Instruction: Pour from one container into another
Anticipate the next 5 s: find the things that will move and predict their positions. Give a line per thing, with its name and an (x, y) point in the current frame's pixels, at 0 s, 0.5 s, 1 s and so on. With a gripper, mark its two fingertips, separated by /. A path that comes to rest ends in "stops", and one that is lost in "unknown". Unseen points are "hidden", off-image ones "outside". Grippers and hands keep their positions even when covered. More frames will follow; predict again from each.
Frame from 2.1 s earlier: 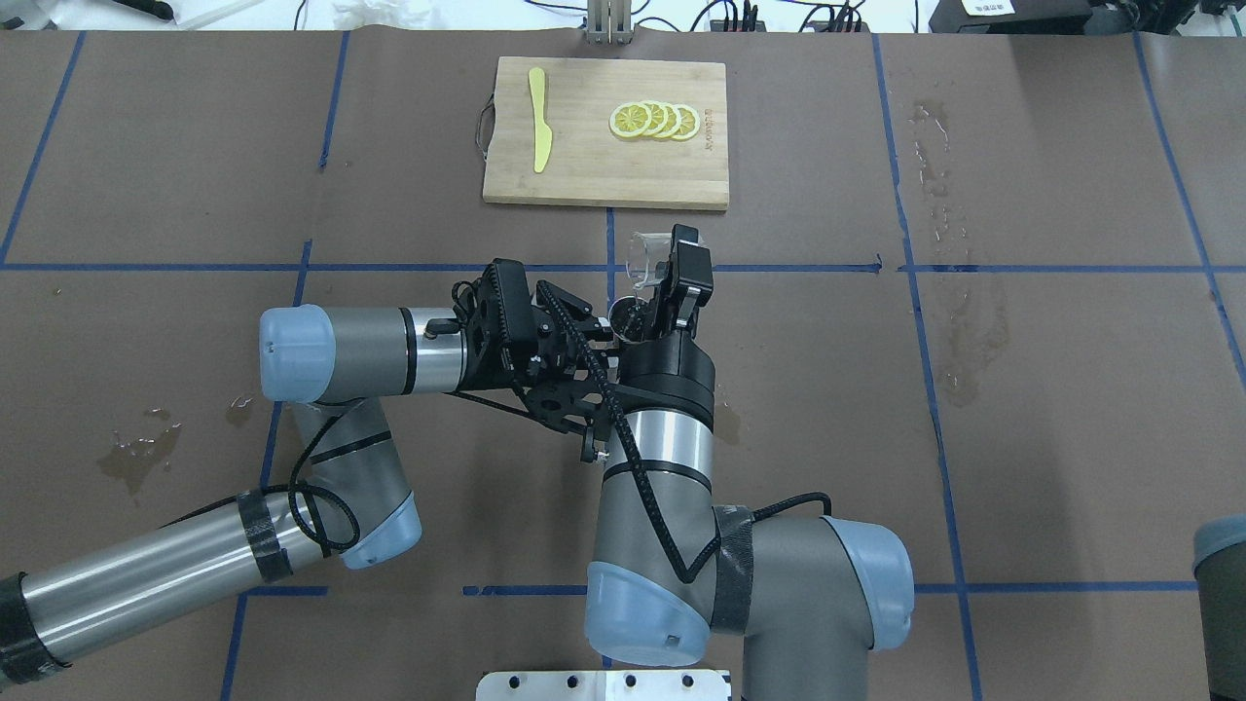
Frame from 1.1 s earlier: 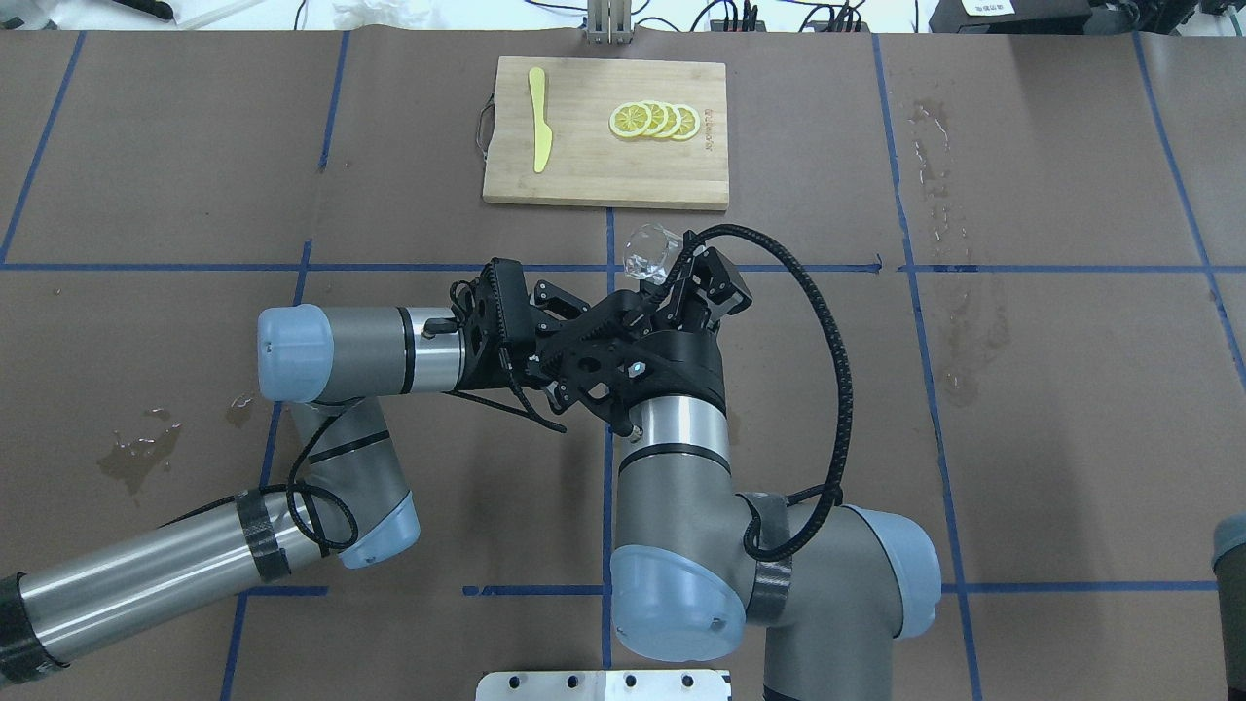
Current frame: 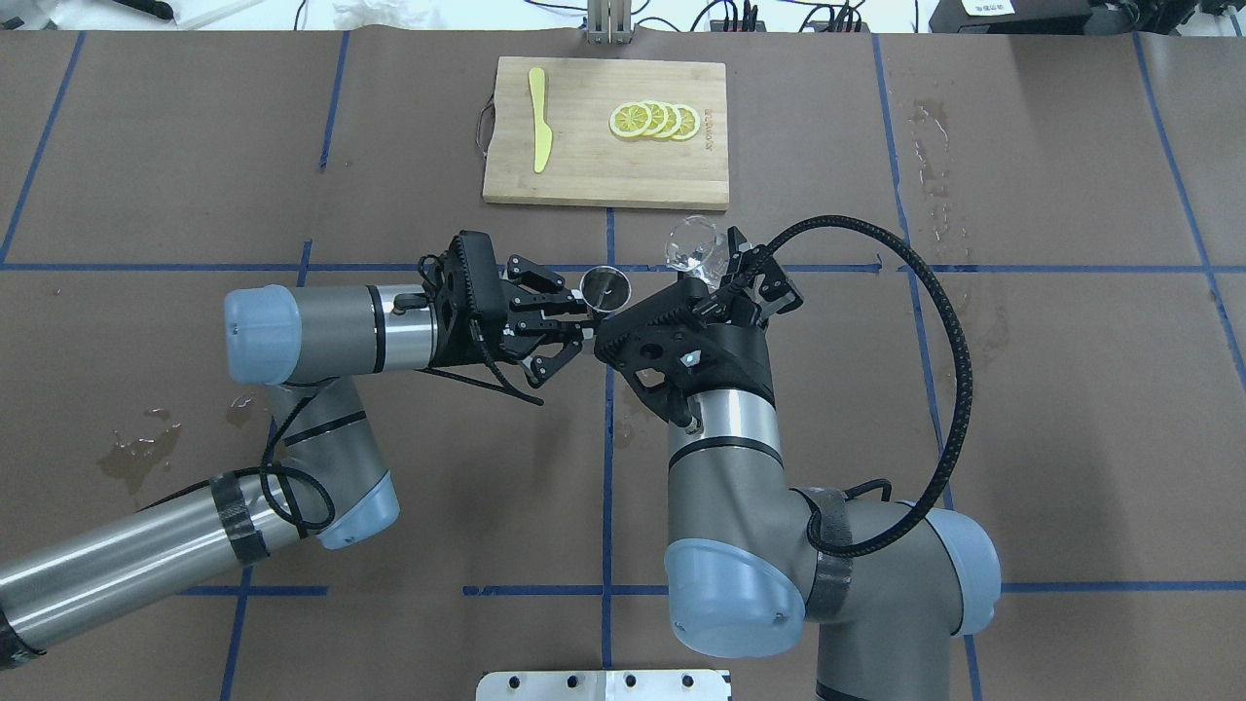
steel jigger: (605, 304) (558, 294) (395, 287) (244, 292) (141, 283) (122, 321) (151, 365) (179, 398) (193, 404) (210, 413) (207, 416)
robot's left gripper: (622, 366)/(627, 383) (545, 343)/(552, 359) (439, 356)/(446, 371) (290, 373)/(298, 387) (176, 352)/(187, 361) (185, 392)/(198, 398) (182, 445)/(198, 449) (224, 458)/(239, 462) (242, 465)/(258, 470) (262, 475)/(277, 482) (258, 479)/(272, 485)

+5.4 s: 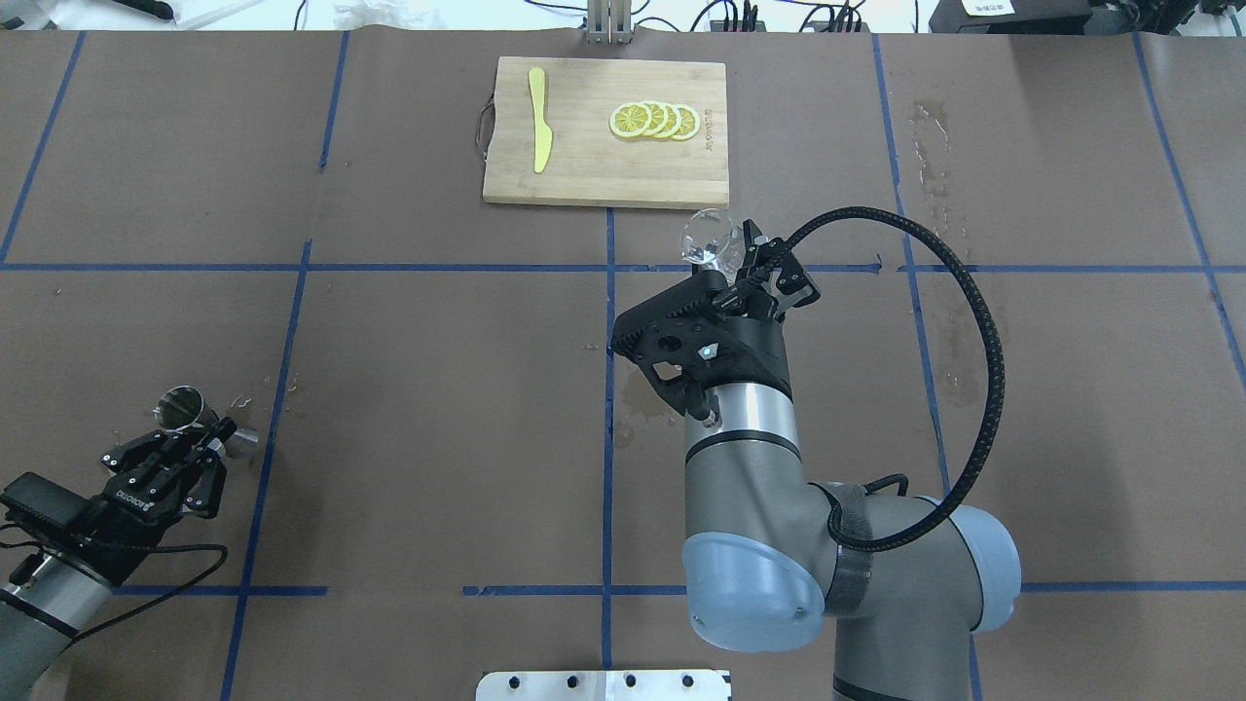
robot's left gripper: (255, 480)/(269, 486) (256, 483)/(270, 489) (262, 485)/(276, 491) (263, 485)/(277, 491) (262, 486)/(275, 491) (261, 486)/(275, 492) (261, 486)/(275, 492) (262, 486)/(276, 491) (258, 484)/(280, 494) (255, 484)/(283, 496) (223, 480)/(282, 504)

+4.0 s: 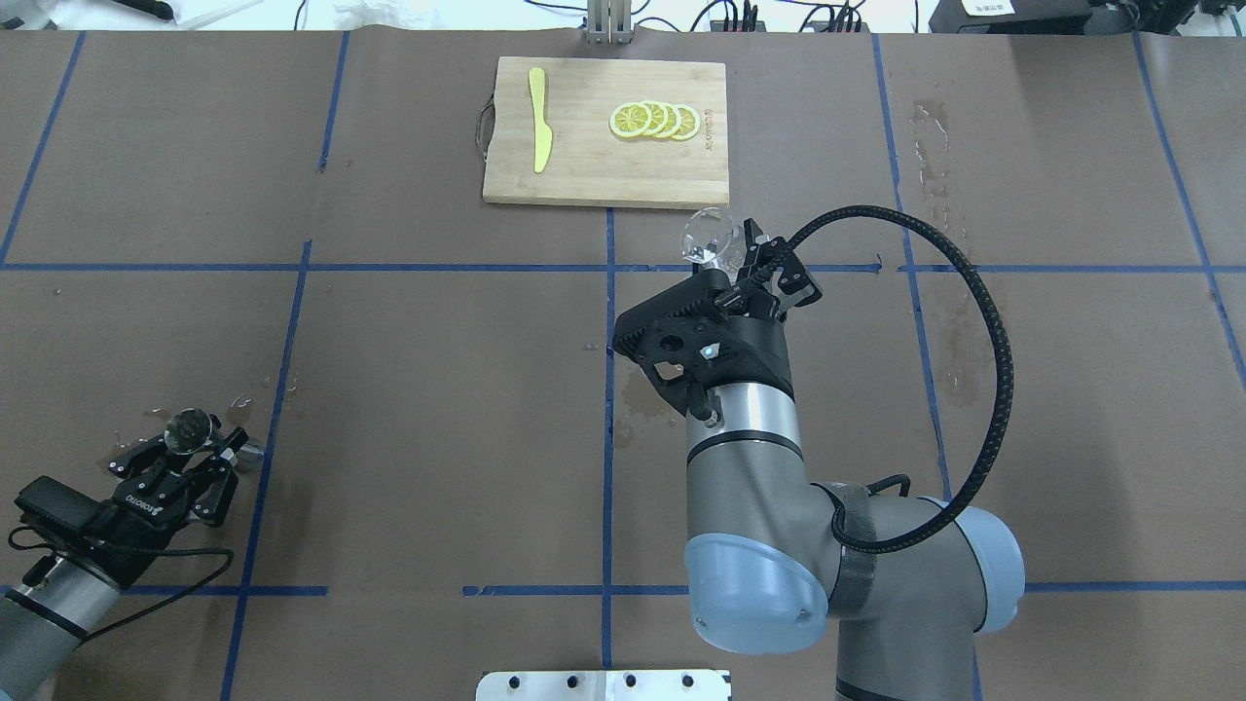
robot's left gripper: (258, 484)/(279, 493) (255, 484)/(282, 496) (224, 480)/(282, 504) (206, 469)/(268, 491) (188, 457)/(252, 479) (146, 447)/(213, 479) (85, 415)/(147, 467) (65, 364)/(131, 420) outside/(63, 365) outside outside

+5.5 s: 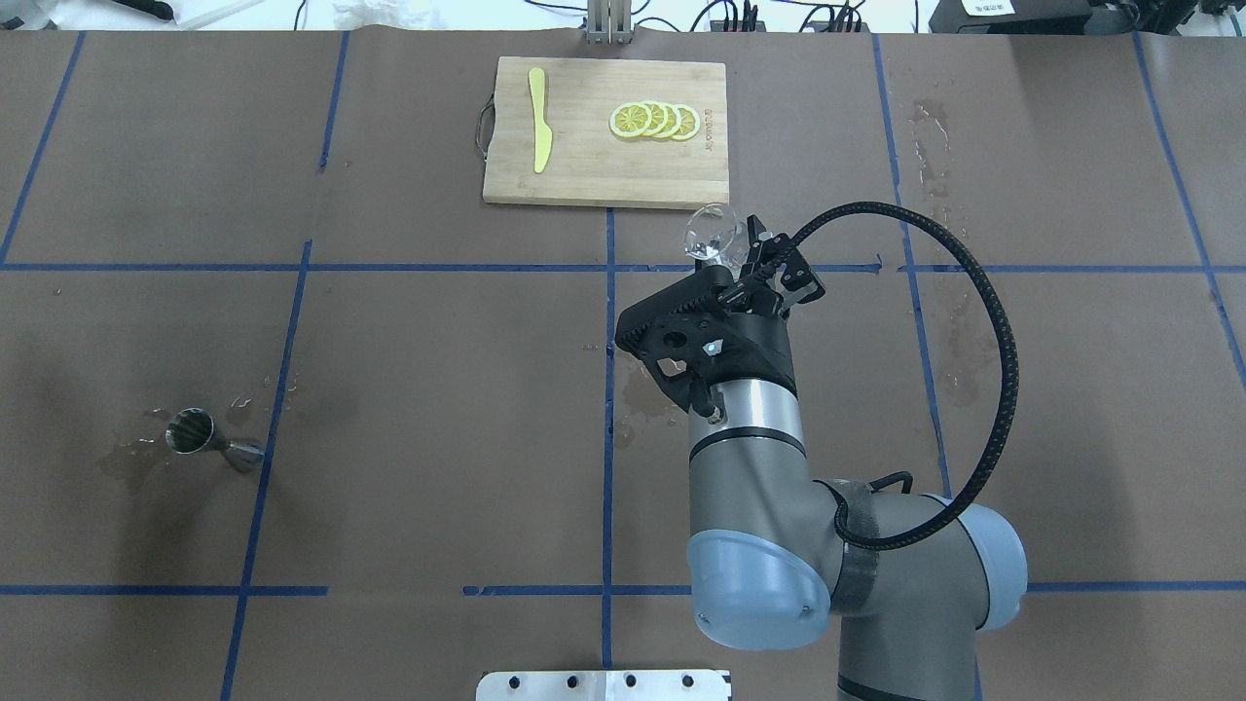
small clear glass cup: (714, 238) (714, 238) (715, 238) (735, 250) (796, 277) (858, 305) (906, 330) (936, 346) (951, 361) (954, 370) (958, 376)
robot's right gripper: (706, 239)/(752, 215) (706, 239)/(752, 215) (706, 239)/(752, 215) (725, 249)/(772, 228) (772, 272)/(821, 257) (836, 298)/(883, 289) (878, 320)/(924, 315) (906, 333)/(950, 335) (925, 347)/(966, 350) (923, 360)/(963, 361) (926, 363)/(965, 365)

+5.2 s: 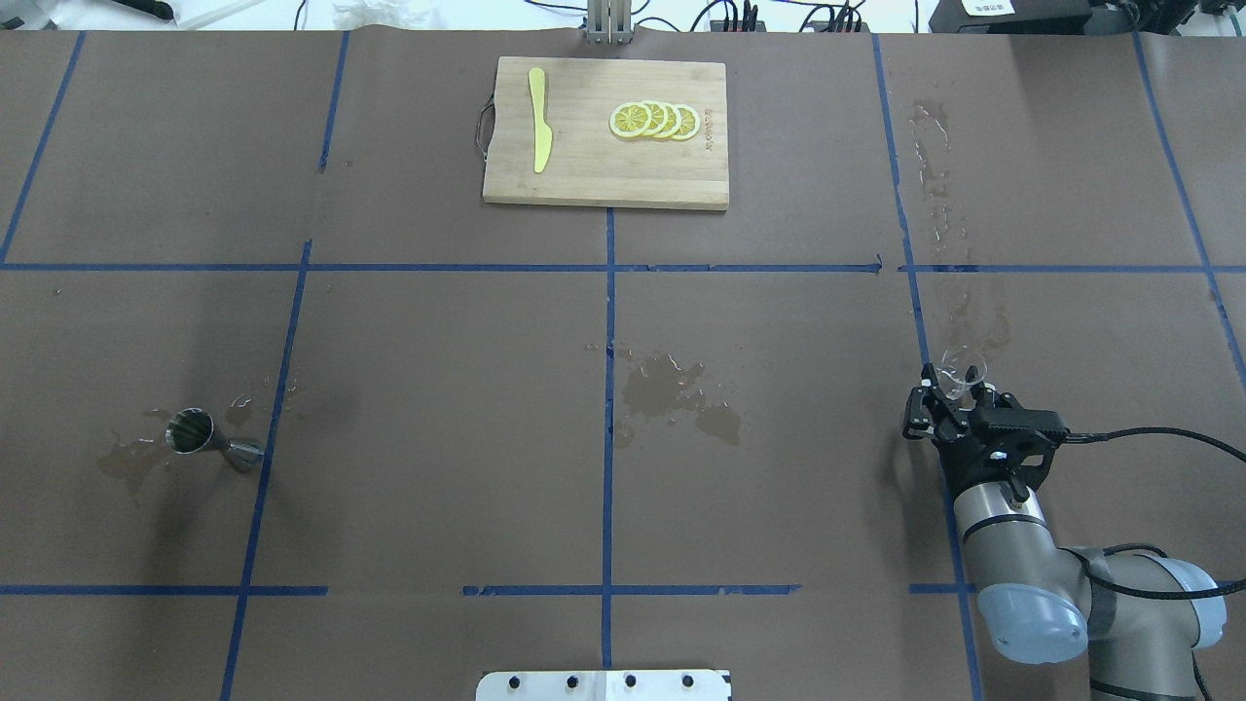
robot's right gripper: (927, 362)/(967, 365) (933, 364)/(971, 367) (932, 365)/(974, 368) (923, 367)/(988, 373) (914, 368)/(987, 375) (899, 364)/(970, 371) (910, 364)/(983, 370) (914, 362)/(988, 367) (924, 351)/(1001, 356) (928, 332)/(1008, 334) (949, 257)/(1031, 252)

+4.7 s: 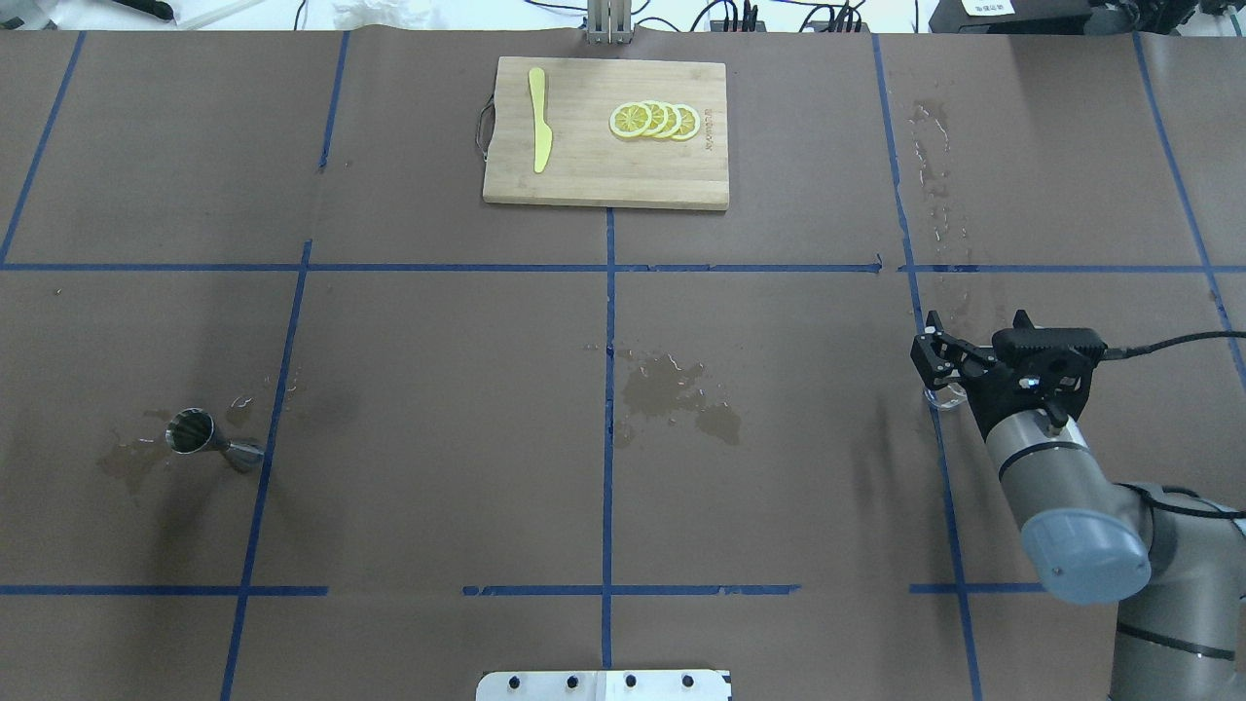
robot's right gripper: (933, 311)/(1014, 311) (978, 233)/(1061, 221) (1178, 192)/outside outside outside outside stops

